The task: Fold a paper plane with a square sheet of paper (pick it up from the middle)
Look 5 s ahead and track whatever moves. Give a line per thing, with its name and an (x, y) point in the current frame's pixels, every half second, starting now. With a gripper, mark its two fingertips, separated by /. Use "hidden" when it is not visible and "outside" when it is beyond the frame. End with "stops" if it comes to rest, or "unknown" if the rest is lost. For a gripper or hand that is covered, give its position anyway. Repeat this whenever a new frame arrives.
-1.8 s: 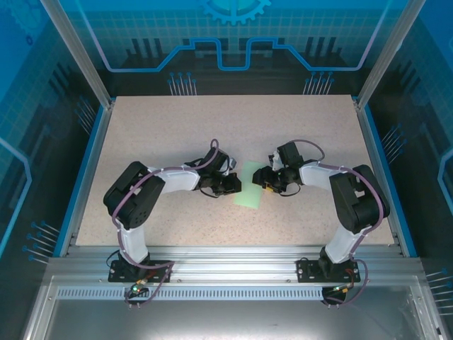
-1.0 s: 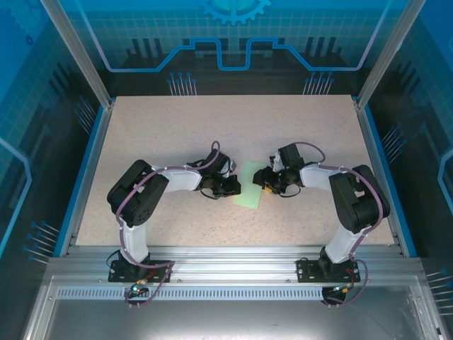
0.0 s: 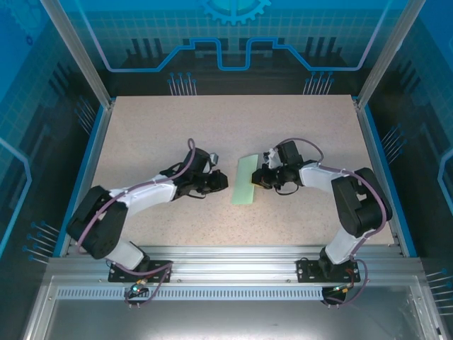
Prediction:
light green folded paper: (245, 180) (234, 171) (239, 183) (239, 183) (239, 183) (239, 182) (239, 182) (239, 181) (239, 177) stops
robot's left gripper: (225, 184)/(227, 184) (208, 178)/(212, 177) (206, 182)/(211, 181) (193, 185)/(198, 182) (187, 185)/(193, 182) (186, 184)/(192, 181) (186, 184)/(192, 181) (186, 184)/(192, 181) (186, 184)/(192, 181) (189, 184)/(195, 181) (203, 180)/(211, 174)
robot's right gripper: (250, 182)/(251, 182) (241, 174)/(242, 175) (244, 182)/(252, 185) (230, 193)/(244, 181) (234, 207)/(238, 190) (234, 210)/(235, 194) (235, 206)/(236, 193) (235, 202)/(235, 191) (236, 197)/(236, 191) (235, 191)/(235, 191) (237, 190)/(237, 190)

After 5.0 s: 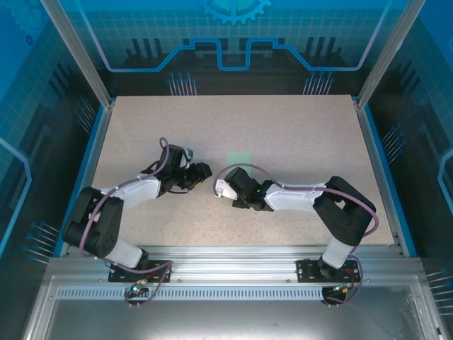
light green folded paper: (239, 175) (239, 174) (239, 174) (239, 173) (239, 172) (239, 172) (239, 173) (239, 175) (238, 178) (236, 187) (237, 191)
robot's left gripper: (203, 180)/(211, 174) (220, 182)/(228, 175) (226, 180)/(234, 173) (230, 177)/(235, 172) (232, 175)/(236, 170) (233, 175)/(237, 170) (233, 175)/(237, 170) (228, 172)/(235, 165) (213, 174)/(221, 167) (210, 176)/(218, 169) (213, 181)/(222, 176)
robot's right gripper: (237, 190)/(237, 190) (237, 188)/(237, 188) (238, 190)/(238, 190) (238, 191)/(239, 188) (232, 195)/(237, 182) (227, 194)/(232, 182) (234, 191)/(235, 189) (235, 189)/(235, 189) (230, 191)/(230, 191) (229, 200)/(229, 200) (237, 197)/(237, 197)

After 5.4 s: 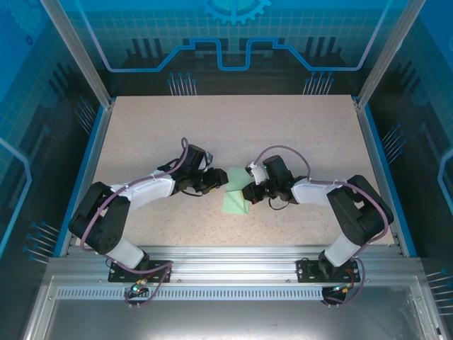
robot's left gripper: (219, 186)/(227, 182) (224, 190)/(231, 188) (229, 192)/(235, 190) (230, 194)/(236, 192) stops

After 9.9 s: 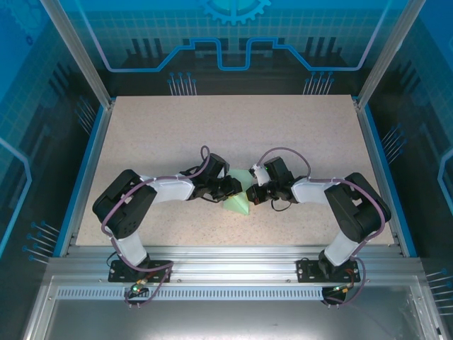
robot's right gripper: (247, 195)/(247, 195) (247, 196)/(247, 196) (247, 197)/(247, 197) (247, 197)/(247, 197) (247, 197)/(249, 196) (242, 196)/(243, 196) (241, 205)/(241, 205) (241, 207)/(241, 207) (242, 210)/(244, 210) (244, 212)/(246, 212) (249, 217)/(250, 216)

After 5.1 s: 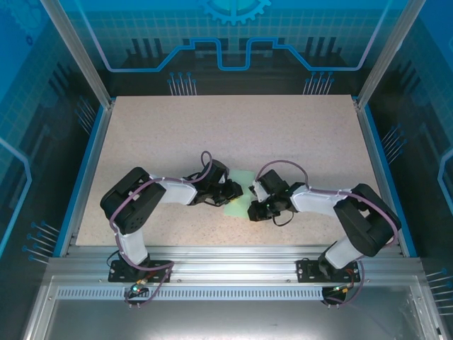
robot's left gripper: (237, 196)/(241, 194) (238, 196)/(241, 194) (237, 196)/(241, 194) (228, 188)/(232, 185) (233, 184)/(237, 182) (235, 196)/(238, 195) (236, 195)/(238, 194) (236, 195)/(239, 193) (240, 193)/(242, 192) stops
robot's right gripper: (251, 217)/(252, 217) (246, 209)/(248, 209) (244, 214)/(245, 213) (245, 214)/(245, 213) (244, 213)/(245, 213) (245, 213)/(245, 213) (239, 206)/(240, 206) (239, 208)/(240, 208) (244, 211)/(245, 211) (240, 205)/(241, 205) (242, 202)/(243, 202)

